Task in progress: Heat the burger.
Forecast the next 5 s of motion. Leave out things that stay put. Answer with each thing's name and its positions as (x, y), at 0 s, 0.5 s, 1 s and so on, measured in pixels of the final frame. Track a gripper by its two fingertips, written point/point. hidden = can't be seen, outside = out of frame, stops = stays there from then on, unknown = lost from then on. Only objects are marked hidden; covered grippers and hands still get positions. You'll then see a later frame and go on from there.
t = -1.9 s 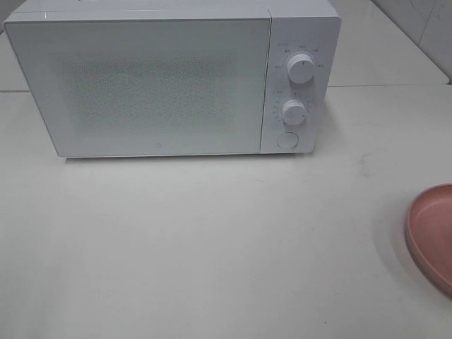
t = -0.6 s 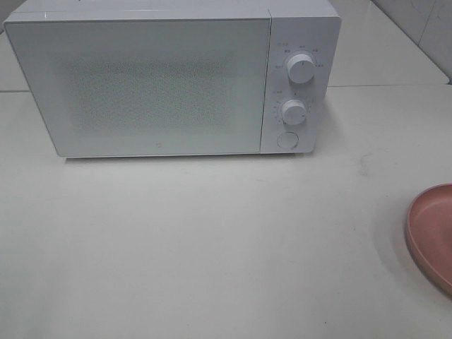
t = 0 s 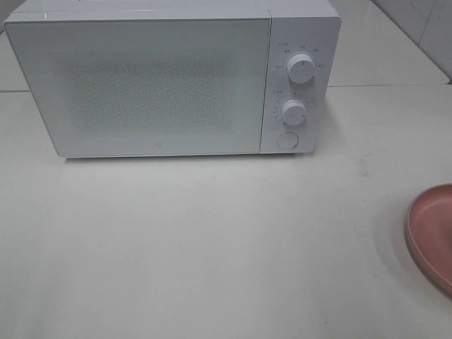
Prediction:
black robot gripper: outside outside outside (442, 105)/(450, 105) (410, 130)/(421, 130) (344, 133)/(356, 136) (335, 138)/(347, 142) (327, 143)/(339, 147) (334, 149)/(343, 154) (342, 155)/(347, 161) (349, 162)/(350, 169)

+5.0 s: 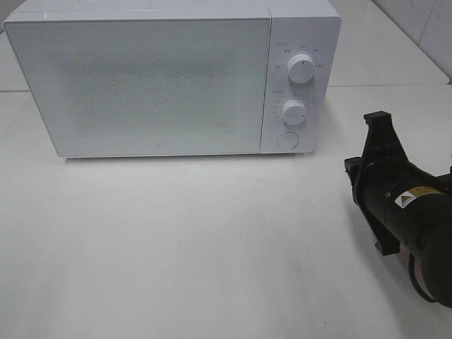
white microwave door: (147, 88) (147, 88) (147, 88) (147, 88) (147, 88) (147, 88) (147, 88) (145, 99) (118, 133) (79, 159) (62, 169)
black robot gripper: (349, 162)/(350, 169) (316, 157)/(318, 164) (300, 145)/(301, 152) (290, 145)/(291, 151) (284, 141)/(285, 146) stops

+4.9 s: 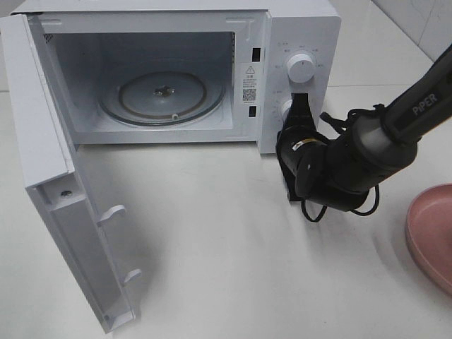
black robot gripper: (284, 135)/(285, 142) (292, 147)/(289, 155) (302, 160)/(297, 170) (330, 188)/(327, 202) (370, 211)/(365, 229) (404, 222)/(385, 242) (414, 227)/(383, 251) (417, 232)/(371, 258) (422, 234)/(384, 256) (424, 238)/(395, 257) (424, 245)/(404, 258)

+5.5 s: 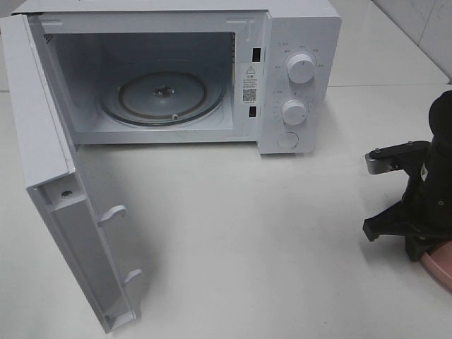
pink plate: (451, 242) (451, 234) (451, 220) hidden hidden hidden (422, 202) (371, 202) (317, 206) (285, 197) (252, 185)
burger: hidden hidden hidden hidden hidden hidden hidden (398, 165) (335, 166) (297, 149) (263, 138)
black robot gripper: (424, 251)/(414, 260) (434, 246)/(426, 254) (444, 241)/(438, 249) (447, 229)/(442, 238) (437, 225)/(432, 235) (420, 230)/(416, 241) (399, 235)/(396, 247) (365, 244)/(364, 257) (329, 257)/(328, 270) (304, 246)/(303, 258) (278, 226)/(277, 238)

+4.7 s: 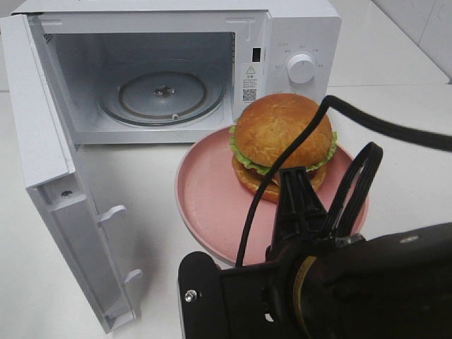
pink plate: (271, 196) (239, 178) (224, 167) (213, 165) (202, 163) (189, 156) (175, 146) (161, 136) (158, 119) (163, 102) (165, 100)
burger: (282, 147) (250, 131) (227, 121) (215, 120) (204, 120) (191, 115) (177, 107) (164, 99) (164, 84) (172, 69) (173, 68)
black robot gripper: (292, 242)/(292, 255) (268, 215)/(268, 227) (261, 189)/(261, 202) (256, 183)/(256, 196) (251, 176)/(251, 189) (237, 167)/(237, 179) (218, 155)/(218, 166) (198, 143)/(200, 153) (191, 127)/(192, 137) (192, 111)/(193, 120) (191, 109)/(192, 119)

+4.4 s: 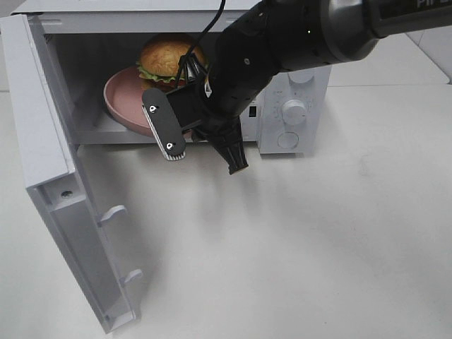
black robot gripper: (192, 112)/(193, 121) (191, 110)/(192, 119) (190, 108)/(191, 117) (189, 106)/(189, 117) (185, 100)/(186, 122) (185, 91)/(184, 130) (197, 81)/(192, 143) (216, 76)/(209, 156) (242, 76)/(225, 161) (271, 78)/(239, 159) (323, 83)/(282, 170)

